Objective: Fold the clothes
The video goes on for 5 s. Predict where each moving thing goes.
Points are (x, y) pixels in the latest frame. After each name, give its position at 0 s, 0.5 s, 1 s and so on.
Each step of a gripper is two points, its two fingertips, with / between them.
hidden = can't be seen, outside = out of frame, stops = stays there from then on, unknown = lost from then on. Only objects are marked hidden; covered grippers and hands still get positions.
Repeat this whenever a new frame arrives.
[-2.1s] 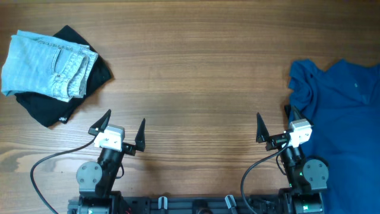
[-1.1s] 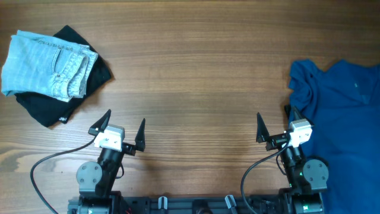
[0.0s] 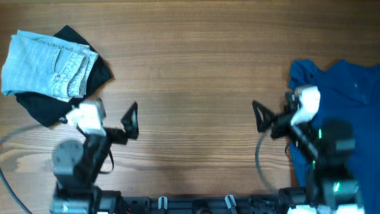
blue polo shirt: (344, 137) (344, 137) (344, 137) (345, 137) (347, 136) (347, 135) (346, 136) (345, 136) (354, 123) (331, 109) (237, 116)
robot's left gripper: (100, 99)/(133, 103) (105, 91)/(135, 87) (105, 92)/(136, 87) (105, 90)/(136, 86) (105, 90)/(136, 86) (105, 90)/(136, 86) (105, 89)/(136, 85) (105, 88)/(135, 84) (105, 87)/(135, 83) (96, 89)/(128, 83) (51, 84)/(87, 70)
robot's right gripper: (253, 102)/(283, 94) (253, 77)/(277, 84) (298, 82)/(319, 99) (303, 94)/(303, 94) (323, 79)/(323, 80) (323, 80)/(324, 81) (310, 81)/(311, 81) (302, 81)/(303, 81) (346, 61)/(347, 62) (337, 10)/(338, 10) (156, 96)/(177, 83)

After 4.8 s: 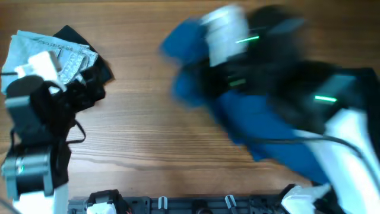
blue polo shirt: (252, 106) (214, 132) (214, 132) (214, 130) (203, 123) (174, 109) (162, 102) (154, 95) (150, 92) stops
robot's left gripper: (58, 82)/(93, 69) (78, 75)/(112, 68) (168, 70)/(190, 79) (180, 81)/(183, 82) (110, 49)/(110, 49) (120, 46)/(131, 45) (178, 56)/(178, 56) (137, 42)/(137, 42) (98, 25)/(102, 24) (78, 28)/(98, 25) (130, 84)/(145, 85)
robot's right gripper: (172, 76)/(186, 68) (213, 61)/(245, 58) (250, 58)/(285, 62) (246, 57)/(281, 63) (257, 57)/(294, 66) (264, 55)/(299, 68) (261, 52)/(296, 66) (260, 51)/(296, 65) (254, 57)/(287, 67) (265, 63)/(288, 72) (231, 87)/(252, 92)

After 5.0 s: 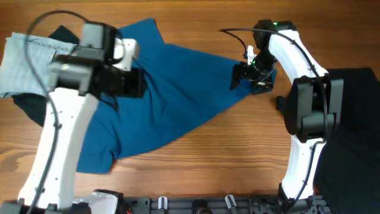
blue polo shirt: (150, 92) (150, 92) (150, 91) (144, 82) (141, 83) (143, 83) (148, 78) stops
robot's left gripper: (130, 84)/(145, 85) (169, 123)/(182, 130) (174, 123)/(174, 123) (143, 82)/(144, 82) (142, 88)/(142, 88) (138, 97)/(138, 97) (145, 91)/(146, 91) (135, 85)/(159, 89) (162, 99)/(179, 105) (175, 124)/(175, 124) (158, 91)/(169, 93)
robot's right gripper: (231, 87)/(252, 92) (239, 78)/(258, 86) (232, 71)/(253, 78) (219, 92)/(239, 95) (225, 96)/(242, 99) (228, 95)/(228, 95) (249, 54)/(249, 54) (237, 71)/(255, 76) (240, 70)/(259, 75) (251, 67)/(271, 75) (227, 78)/(243, 81)

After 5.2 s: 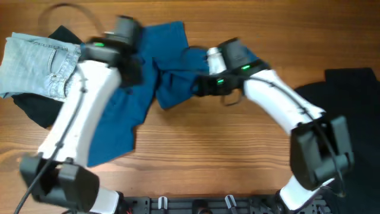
blue polo shirt: (146, 78) (146, 78) (146, 78) (147, 79) (160, 84) (183, 94) (188, 96) (185, 98) (179, 105) (176, 108) (181, 107)
robot's left gripper: (116, 81)/(133, 78) (81, 85)/(99, 75) (83, 84)/(100, 74) (84, 84)/(102, 74) (84, 84)/(103, 74) (83, 84)/(104, 73) (109, 111)/(117, 108) (135, 135)/(135, 135) (89, 148)/(89, 147) (103, 137)/(106, 133) (129, 115)/(131, 115)
robot's right gripper: (190, 88)/(207, 87) (153, 95)/(171, 90) (159, 96)/(174, 96) (176, 104)/(176, 104) (249, 86)/(249, 86) (292, 84)/(328, 97) (273, 55)/(300, 67) (279, 52)/(305, 65) (282, 60)/(308, 72) (275, 74)/(276, 74) (287, 61)/(287, 61)

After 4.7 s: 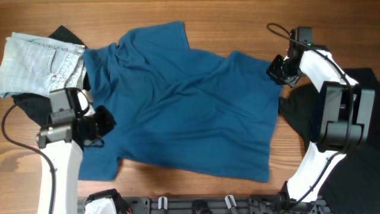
blue polo shirt: (176, 108) (185, 106) (189, 105) (189, 105) (189, 105) (189, 105) (194, 105) (203, 106) (210, 108) (200, 110) (194, 112)
robot's left gripper: (111, 121)/(112, 120) (136, 109)/(142, 108) (134, 102)/(144, 100) (134, 103)/(144, 101) (134, 103)/(145, 100) (128, 87)/(142, 85) (116, 98)/(145, 93) (116, 99)/(145, 94) (134, 93)/(140, 92) (97, 119)/(97, 119) (107, 101)/(115, 97)
robot's right gripper: (273, 76)/(273, 77) (299, 55)/(301, 58) (301, 68)/(311, 78) (296, 110)/(296, 111) (353, 104)/(356, 109) (313, 68)/(320, 76) (269, 106)/(270, 106) (304, 106)/(307, 107) (299, 54)/(309, 60) (293, 56)/(303, 62) (286, 78)/(288, 79)

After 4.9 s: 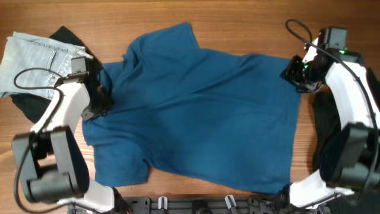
blue polo shirt: (194, 112) (197, 112) (200, 112) (201, 111) (189, 104) (193, 102) (199, 99) (202, 98) stops
robot's left gripper: (101, 112)/(106, 108) (126, 77)/(134, 75) (135, 63)/(144, 62) (143, 56)/(146, 57) (104, 51)/(107, 50) (86, 31)/(98, 26) (86, 61)/(103, 53) (90, 105)/(109, 95) (120, 159)/(134, 148) (122, 169)/(135, 154) (139, 157)/(139, 157)
robot's right gripper: (282, 75)/(289, 80) (287, 83)/(287, 83) (296, 87)/(303, 91) (298, 66)/(307, 72) (282, 78)/(294, 85) (278, 90)/(278, 91) (299, 75)/(302, 77) (300, 60)/(311, 68) (300, 68)/(312, 77) stops

